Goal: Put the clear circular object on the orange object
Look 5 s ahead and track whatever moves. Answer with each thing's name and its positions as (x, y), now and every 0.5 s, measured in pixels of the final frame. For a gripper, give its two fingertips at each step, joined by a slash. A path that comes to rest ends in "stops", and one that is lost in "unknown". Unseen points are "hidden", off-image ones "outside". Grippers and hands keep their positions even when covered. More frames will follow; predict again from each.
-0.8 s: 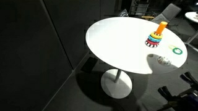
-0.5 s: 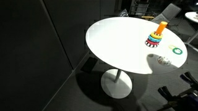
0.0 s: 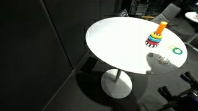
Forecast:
gripper: outside (192, 30)/(181, 34) (183, 34)/(172, 38) (182, 35)/(171, 39) (183, 43)/(171, 47) (179, 49)/(167, 52) (175, 54)/(164, 57) (173, 56)/(162, 59) (171, 57)/(161, 60) (170, 58)/(160, 61) (169, 58)/(160, 61)

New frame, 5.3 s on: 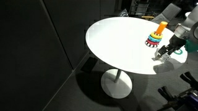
clear plastic ring with beads: (163, 57) (164, 45) (165, 32) (166, 21) (167, 18) (168, 20) (167, 23) (163, 28) (161, 32) stops
gripper: (168, 55)/(159, 57) (170, 44)/(160, 46) (171, 30)/(161, 32) (171, 20)/(161, 21) (173, 17)/(162, 18) (174, 18)/(163, 19) (172, 22)/(161, 23) (171, 26)/(160, 26) (172, 26)/(160, 27) (179, 26)/(167, 27) (193, 23)/(179, 25)

